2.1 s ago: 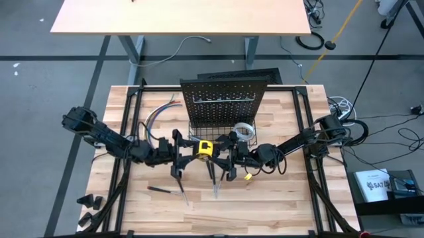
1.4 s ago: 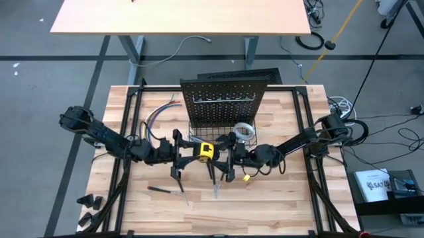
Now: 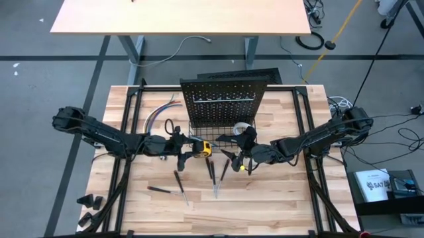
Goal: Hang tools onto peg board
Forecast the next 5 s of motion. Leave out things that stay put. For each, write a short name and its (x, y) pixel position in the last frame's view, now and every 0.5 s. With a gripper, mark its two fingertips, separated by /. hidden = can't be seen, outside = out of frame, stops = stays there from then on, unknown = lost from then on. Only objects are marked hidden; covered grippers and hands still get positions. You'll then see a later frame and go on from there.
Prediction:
robot's right gripper: (221, 149)/(228, 137) (221, 149)/(227, 137) (211, 157)/(216, 144) (208, 145)/(208, 145) (198, 148)/(198, 148) (198, 145)/(198, 145) (214, 111)/(214, 111) (223, 78)/(223, 78) (224, 66)/(224, 66) stops

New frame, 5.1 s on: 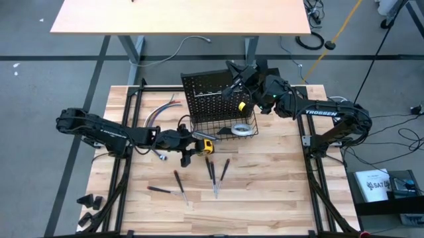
robot's left gripper: (198, 144)/(199, 153) (198, 144)/(200, 153) (199, 141)/(200, 155) (199, 137)/(200, 152) (206, 139)/(207, 144) (207, 143)/(207, 143) (208, 140)/(208, 141) (208, 144)/(208, 145) (207, 142)/(207, 142) (207, 143)/(207, 143) (196, 141)/(196, 142)

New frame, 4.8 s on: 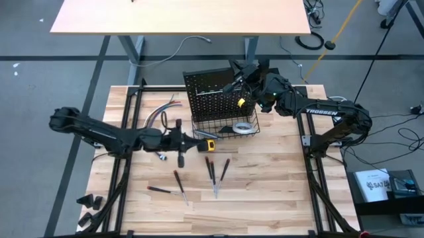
black screwdriver with red cap: (223, 174) (223, 174) (223, 174) (223, 174) (223, 174) (223, 174) (223, 174) (223, 174) (225, 173) (241, 154) (261, 126)
robot's left gripper: (202, 141)/(202, 142) (190, 145)/(190, 146) (187, 153)/(187, 153) (184, 165)/(184, 166) (183, 157)/(183, 158) (181, 161)/(181, 161) (181, 161)/(181, 162) (181, 161)/(181, 162) (181, 159)/(181, 160) (182, 151)/(182, 152) (183, 124)/(183, 125)
robot's right gripper: (227, 64)/(227, 64) (230, 66)/(230, 66) (232, 62)/(232, 62) (223, 137)/(223, 137) (227, 167)/(227, 167) (221, 171)/(221, 170) (223, 165)/(230, 163) (222, 169)/(227, 167) (232, 168)/(233, 168) (240, 150)/(241, 149) (267, 115)/(268, 114)

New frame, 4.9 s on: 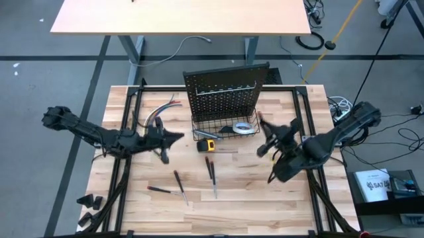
black screwdriver with red cap: (264, 126) (252, 128) (251, 127) (250, 126) (253, 117) (256, 107) (253, 98) (251, 92) (246, 89) (246, 92) (246, 94)
robot's left gripper: (184, 133)/(184, 134) (182, 126)/(182, 126) (174, 120)/(174, 120) (175, 127)/(175, 128) (176, 139)/(175, 139) stops
robot's right gripper: (262, 121)/(263, 121) (251, 127)/(252, 126) (248, 122)/(248, 121) (248, 124)/(248, 122) (248, 122)/(249, 121) (254, 102)/(255, 101) (252, 91)/(253, 91) (252, 85)/(253, 85) (245, 83)/(246, 83) (246, 88)/(247, 87) (245, 89)/(251, 86)

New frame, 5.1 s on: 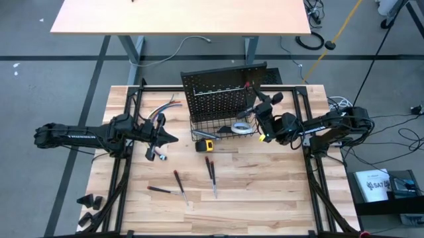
robot's left gripper: (178, 140)/(178, 140) (178, 141)/(178, 141) (178, 141)/(178, 141) (178, 142)/(178, 142) (178, 158)/(177, 159) (180, 175)/(179, 175) (175, 185)/(175, 186) (182, 181)/(177, 188) (181, 177)/(175, 183) (180, 177)/(174, 183) (178, 180)/(177, 181)
robot's right gripper: (245, 89)/(252, 86) (247, 91)/(254, 87) (245, 108)/(251, 103) (229, 148)/(231, 142) (222, 165)/(224, 161) (214, 175)/(217, 170) (211, 179)/(215, 173) stops

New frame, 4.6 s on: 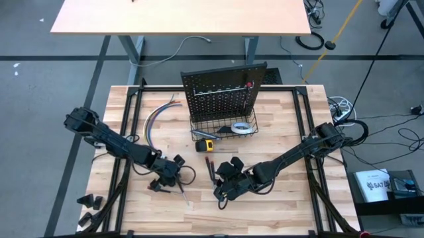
black screwdriver with red cap: (181, 187) (188, 185) (195, 184) (200, 183) (199, 183) (198, 184) (198, 183) (209, 170) (223, 149) (234, 129) (244, 108)
robot's left gripper: (180, 177)/(174, 183) (180, 181)/(179, 182) (188, 183)/(186, 184) (195, 171)/(194, 172) (197, 176)/(196, 177) (196, 181)/(195, 181) (197, 176)/(195, 179) (185, 164)/(183, 171) (172, 149)/(171, 157) (158, 129)/(158, 137) (163, 133)/(163, 140)
robot's right gripper: (211, 179)/(215, 173) (212, 182)/(216, 176) (204, 184)/(208, 178) (198, 186)/(202, 181) (196, 185)/(199, 179) (197, 184)/(197, 183) (197, 184)/(197, 184) (203, 170)/(203, 170) (238, 128)/(239, 128) (241, 113)/(242, 112) (243, 107)/(244, 106)

